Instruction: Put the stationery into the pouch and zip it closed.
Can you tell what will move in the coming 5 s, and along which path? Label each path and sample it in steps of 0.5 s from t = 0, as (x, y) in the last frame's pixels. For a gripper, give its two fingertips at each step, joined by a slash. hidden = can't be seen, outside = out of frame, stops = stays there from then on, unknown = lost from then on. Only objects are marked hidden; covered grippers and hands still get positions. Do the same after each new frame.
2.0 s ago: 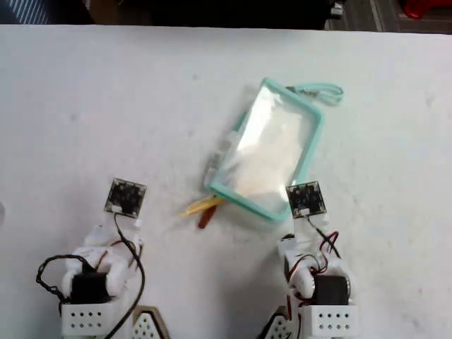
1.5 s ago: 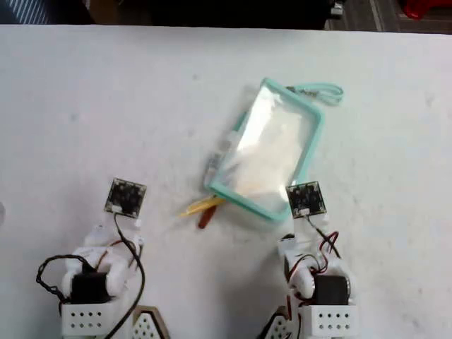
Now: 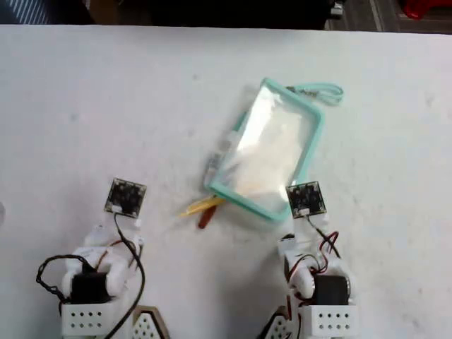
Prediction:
left gripper: (125, 218)/(129, 219) (125, 218)/(129, 219) (125, 218)/(129, 219) (125, 218)/(129, 219) (120, 217)/(125, 218) (106, 211)/(110, 211) (86, 185)/(90, 185) (107, 150)/(111, 151) (167, 164)/(170, 166) (186, 176)/(188, 179) (178, 172)/(180, 175)
right gripper: (298, 223)/(302, 222) (298, 223)/(302, 222) (298, 223)/(302, 222) (298, 223)/(302, 222) (298, 223)/(302, 222) (298, 223)/(302, 222) (299, 222)/(303, 221) (299, 222)/(303, 221) (296, 213)/(302, 212) (294, 200)/(302, 197) (297, 199)/(309, 195)

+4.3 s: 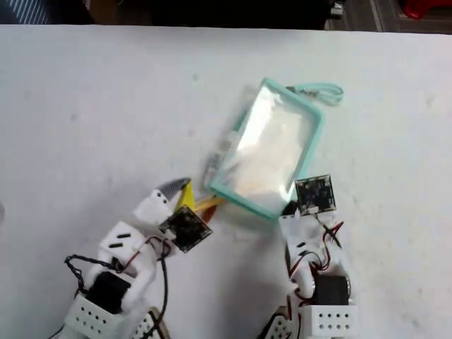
clear pouch with mint trim: (266, 150) (266, 150) (266, 150) (266, 150) (266, 150) (266, 150) (266, 150) (266, 150) (294, 200) (292, 206) (291, 207)
left gripper: (189, 178)/(191, 181) (181, 174)/(183, 176) (173, 170)/(176, 173) (159, 165)/(162, 167) (145, 158)/(148, 160) stops
right gripper: (293, 200)/(299, 198) (296, 199)/(307, 196) (302, 194)/(321, 189) (313, 165)/(342, 160) (317, 123)/(346, 122) (310, 98)/(336, 105) (306, 85)/(329, 101) (302, 88)/(315, 96) (297, 105)/(301, 108) (297, 107)/(304, 113) (281, 113)/(302, 117)

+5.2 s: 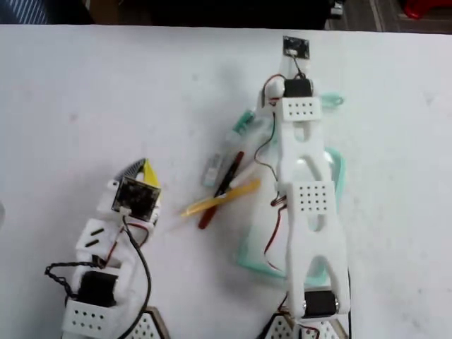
clear pouch with mint trim: (291, 207) (292, 207) (291, 206) (294, 182) (292, 175) (284, 191) (276, 207) (282, 213) (290, 221) (286, 222) (281, 220)
left gripper: (145, 158)/(148, 160) (145, 158)/(148, 160) (145, 157)/(148, 160) (152, 171)/(173, 181) (164, 181)/(197, 198) (185, 186)/(221, 210) (206, 191)/(244, 222) (231, 192)/(263, 227) (248, 203)/(271, 226) (247, 211)/(267, 228) (240, 214)/(259, 229)
right gripper: (275, 116)/(301, 118) (281, 117)/(307, 124) (295, 108)/(302, 111) (291, 58)/(303, 56) (282, 47)/(297, 41) (263, 94)/(281, 86) (245, 140)/(265, 131) (245, 164)/(268, 153) (262, 187)/(285, 175) (276, 170)/(299, 161) (294, 155)/(317, 150)

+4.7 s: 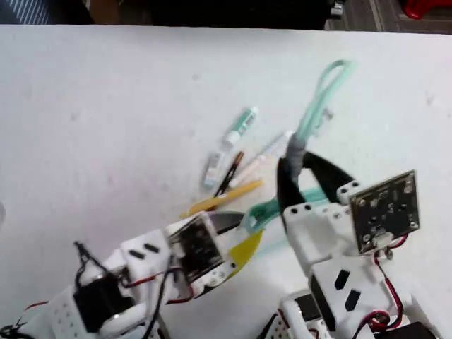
clear pouch with mint trim: (284, 222) (279, 219) (275, 217) (274, 215) (254, 203) (204, 170) (158, 143) (134, 138) (150, 138) (153, 141) (153, 141)
left gripper: (245, 214)/(264, 229) (237, 214)/(256, 228) (232, 213)/(250, 228) (231, 213)/(250, 227) (207, 207)/(230, 217) (148, 190)/(179, 193) (100, 171)/(134, 166) (101, 147)/(123, 141) (125, 150)/(156, 149) (130, 162)/(167, 162) (130, 162)/(167, 162)
right gripper: (282, 158)/(304, 152) (302, 152)/(325, 148) (323, 145)/(345, 144) (342, 140)/(363, 142) (352, 144)/(380, 147) (353, 153)/(403, 155) (345, 157)/(408, 156) (303, 146)/(353, 139) (282, 144)/(319, 144) (272, 138)/(298, 152) (270, 134)/(292, 150)

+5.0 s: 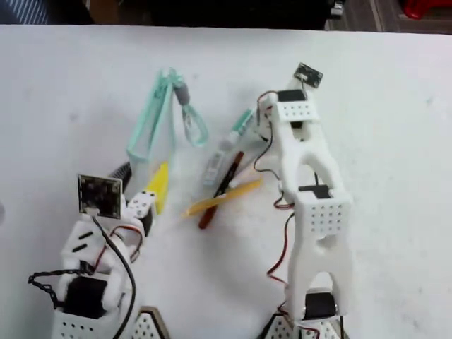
clear pouch with mint trim: (153, 141) (151, 141) (149, 141) (149, 141) (156, 142) (158, 142) (165, 144) (171, 146) (175, 147) stops
pastel pink and blue pen: (261, 159) (262, 160) (264, 161) (266, 163) (276, 156) (302, 116) (277, 85) (195, 99) (169, 102) (170, 109) (170, 117)
yellow pen: (221, 199) (222, 201) (224, 203) (225, 205) (229, 209) (232, 215) stops
left gripper: (130, 162)/(167, 162) (128, 162)/(162, 161) (126, 163)/(157, 160) (126, 163)/(154, 160) (131, 165)/(161, 161) (134, 164)/(164, 162) (143, 164)/(178, 166) (149, 164)/(183, 169) (154, 165)/(186, 170) stops
right gripper: (270, 134)/(292, 150) (275, 136)/(291, 149) (279, 138)/(290, 148) (283, 140)/(290, 147) (294, 131)/(301, 139) (322, 86)/(332, 90) (278, 39)/(298, 33) (180, 54)/(204, 44) (151, 63)/(174, 52) (154, 78)/(175, 68) (156, 93)/(177, 83)

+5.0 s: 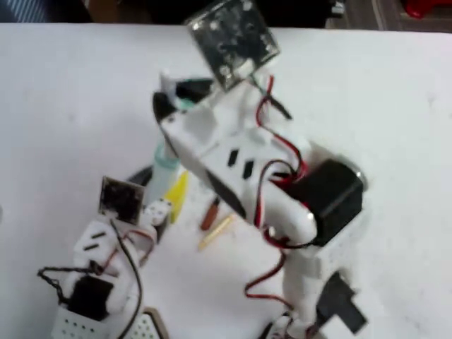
clear pouch with mint trim: (177, 147) (177, 147) (177, 147) (177, 147) (176, 148) (176, 148) (176, 148) (173, 148) (163, 145) (159, 144) (155, 143)
pastel pink and blue pen: (170, 117) (173, 125) (176, 135) (177, 149) (176, 150) (176, 150) (176, 150) (174, 151) (165, 152) (162, 151) (159, 150)
left gripper: (155, 165)/(187, 171) (155, 165)/(187, 171) (155, 165)/(187, 171) (156, 166)/(187, 173) (155, 168)/(186, 174) (155, 168)/(186, 174) (155, 168)/(186, 174) (152, 168)/(183, 173) (138, 168)/(174, 169) (135, 168)/(169, 168) (132, 169)/(165, 168)
right gripper: (156, 93)/(177, 83) (160, 102)/(179, 93) (164, 108)/(186, 97) (165, 107)/(208, 79) (165, 107)/(208, 79) (166, 107)/(207, 77) (173, 105)/(215, 72) (218, 95)/(262, 66) (277, 106)/(315, 102) (261, 106)/(295, 108) (245, 107)/(274, 115)

